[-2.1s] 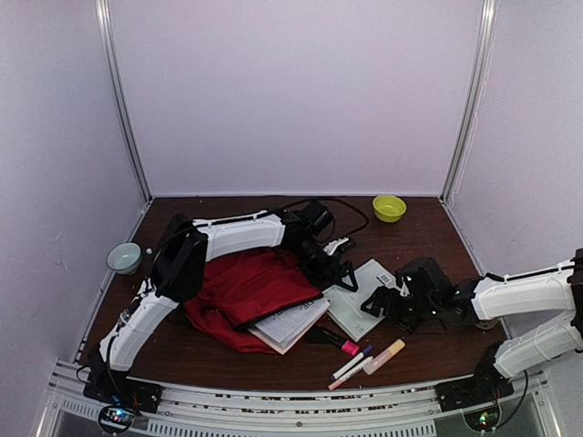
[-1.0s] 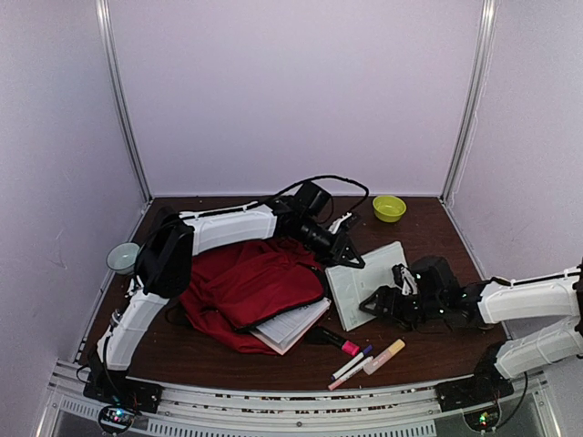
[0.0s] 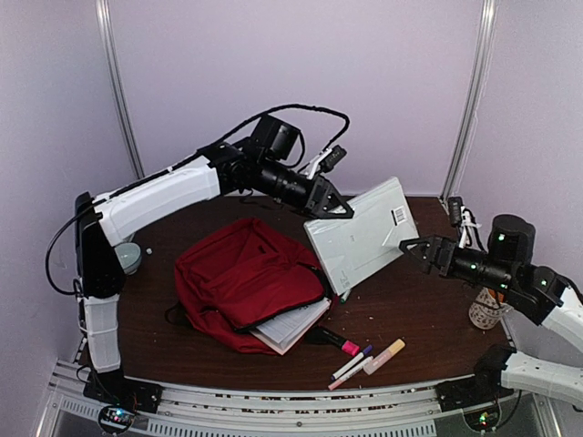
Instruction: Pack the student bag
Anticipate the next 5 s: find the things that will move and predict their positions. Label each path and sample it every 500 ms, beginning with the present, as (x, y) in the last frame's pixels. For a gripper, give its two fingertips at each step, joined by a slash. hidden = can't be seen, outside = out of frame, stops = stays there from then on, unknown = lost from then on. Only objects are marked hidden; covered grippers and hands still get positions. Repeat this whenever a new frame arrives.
pale green wrapped notebook: (362, 235) (320, 281) (320, 292) (321, 298) (322, 298) (322, 298) (334, 293) (357, 281) (376, 273) (389, 268) (403, 263)
left gripper: (352, 215)/(348, 217) (309, 259)/(305, 258) (305, 270)/(301, 268) (303, 275)/(299, 272) (303, 275)/(299, 273) (303, 276)/(300, 273) (294, 275)/(289, 274) (276, 274)/(267, 274) (261, 283)/(254, 284) (251, 304)/(248, 303) (240, 326)/(243, 322)
right gripper: (400, 244)/(407, 253) (391, 269)/(398, 280) (374, 293)/(382, 294) (366, 305)/(373, 302) (364, 305)/(372, 302) (363, 305)/(370, 303) (369, 300)/(376, 299) (383, 291)/(389, 290) (396, 283)/(401, 283) (406, 278)/(412, 278) (417, 273)/(422, 273)

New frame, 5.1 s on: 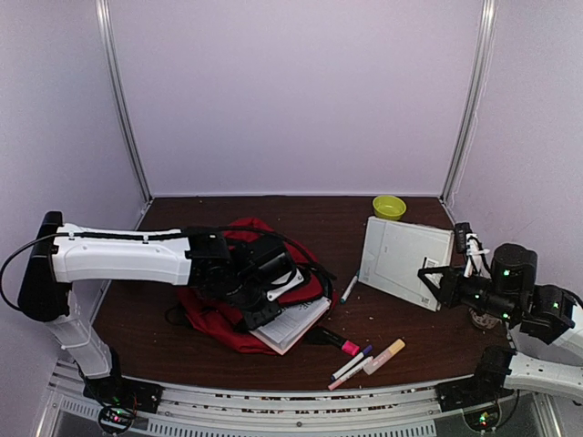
pale green wrapped notebook: (405, 262) (384, 284) (362, 307) (346, 309) (333, 298) (315, 290) (297, 281) (282, 275) (274, 273) (267, 276) (260, 278)
red backpack: (250, 286) (249, 286) (248, 286) (247, 287) (247, 288) (250, 289) (253, 290) (255, 291) (257, 290) (259, 291) (261, 292)
left gripper: (239, 329)/(242, 325) (239, 307)/(242, 303) (239, 285)/(242, 281) (241, 274)/(245, 270) (244, 271)/(249, 267) (253, 263)/(256, 258) (262, 254)/(264, 249) (268, 248)/(270, 242) (268, 246)/(270, 241) (264, 245)/(266, 240) (260, 244)/(262, 239)
right gripper: (418, 272)/(424, 272) (402, 291)/(407, 293) (386, 311)/(390, 313) (370, 312)/(375, 314) (355, 300)/(359, 303) (331, 291)/(335, 295) (306, 283)/(311, 287) (286, 276)/(290, 280) (283, 272)/(288, 278) (305, 267)/(311, 278) (327, 263)/(334, 278)

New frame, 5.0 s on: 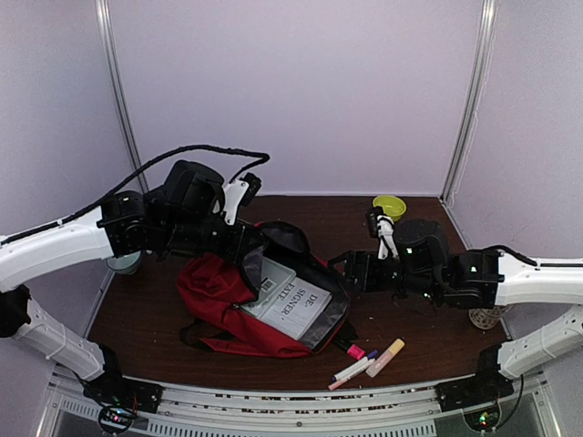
left gripper: (260, 244)/(261, 239) (223, 244)/(225, 239) (236, 251)/(238, 246) (253, 257)/(255, 252) (236, 290)/(244, 281) (214, 331)/(227, 317) (213, 349)/(228, 333) (221, 344)/(230, 332) (227, 335)/(232, 328) (232, 324)/(235, 317) (250, 288)/(253, 283)
right gripper: (329, 262)/(335, 278) (356, 274)/(366, 293) (369, 279)/(377, 299) (386, 292)/(393, 309) (369, 288)/(377, 304) (347, 280)/(357, 294) (338, 277)/(348, 291) (342, 281)/(353, 295) (327, 322)/(337, 333) (292, 367)/(308, 373) (281, 360)/(298, 366)

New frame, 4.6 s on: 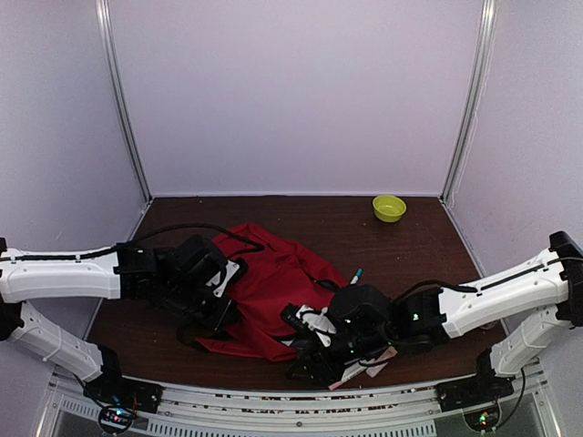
red backpack: (267, 293) (265, 284) (269, 280) stops
left gripper: (232, 322)/(236, 316) (252, 282)/(255, 278) (262, 288)/(265, 282) (278, 294)/(284, 287) (249, 289)/(257, 281) (235, 291)/(243, 282) (230, 297)/(238, 287) (225, 302)/(234, 292) (225, 304)/(233, 294) (230, 306)/(238, 296) (236, 307)/(242, 299)
right gripper: (287, 373)/(304, 379) (281, 358)/(297, 364) (293, 343)/(308, 351) (307, 336)/(320, 345) (289, 311)/(300, 322) (279, 300)/(287, 311) (273, 295)/(279, 304) (268, 291)/(272, 298) (272, 292)/(274, 298) (274, 294)/(276, 298) (276, 294)/(279, 298)

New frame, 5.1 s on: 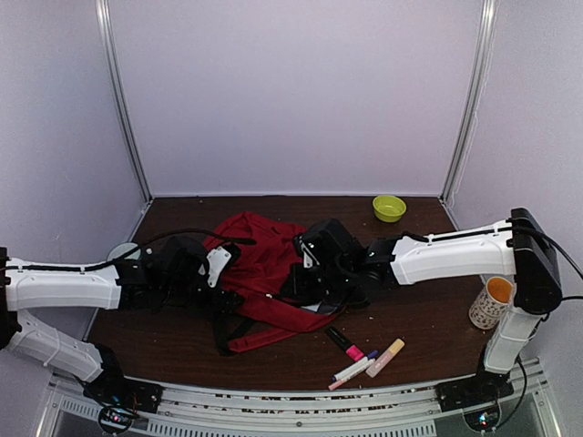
left gripper: (238, 307)/(243, 300) (240, 313)/(244, 308) (238, 315)/(244, 308) (246, 321)/(252, 313) (260, 318)/(264, 311) (262, 313)/(266, 308) (256, 306)/(260, 300) (254, 303)/(258, 298) (252, 301)/(256, 297) (248, 302)/(252, 297) (245, 302)/(249, 298)
right gripper: (277, 294)/(280, 298) (285, 296)/(288, 300) (294, 297)/(296, 300) (294, 297)/(297, 300) (294, 297)/(297, 300) (293, 297)/(296, 300) (300, 295)/(303, 298) (318, 294)/(321, 296) (336, 290)/(338, 293) (350, 283)/(353, 286) (354, 280)/(357, 284)

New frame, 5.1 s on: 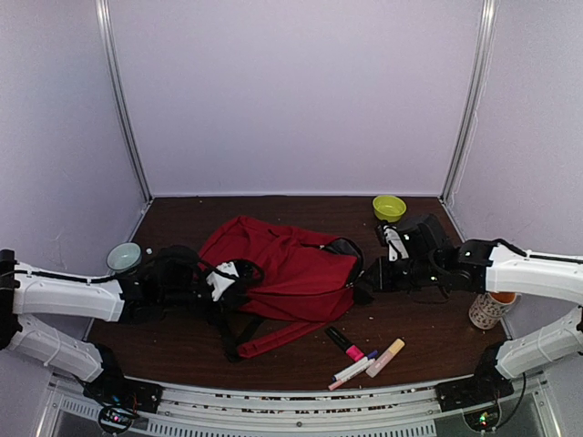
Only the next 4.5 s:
red backpack: (277, 277) (277, 278) (277, 278) (277, 278) (277, 278) (274, 278) (263, 281) stops
left gripper: (244, 302)/(249, 298) (240, 287)/(250, 280) (258, 300)/(267, 294) (277, 311)/(285, 306) (297, 317)/(304, 312) (308, 325)/(313, 320) (279, 331)/(284, 325) (268, 335)/(274, 329) (271, 339)/(277, 333) (264, 341)/(269, 335)
right gripper: (355, 280)/(358, 283) (352, 285)/(355, 288) (352, 285)/(354, 289) (352, 285)/(354, 289) (352, 284)/(354, 288) (345, 284)/(348, 288) (314, 297)/(317, 301) (298, 301)/(301, 305) (306, 301)/(308, 305) (326, 294)/(329, 298)

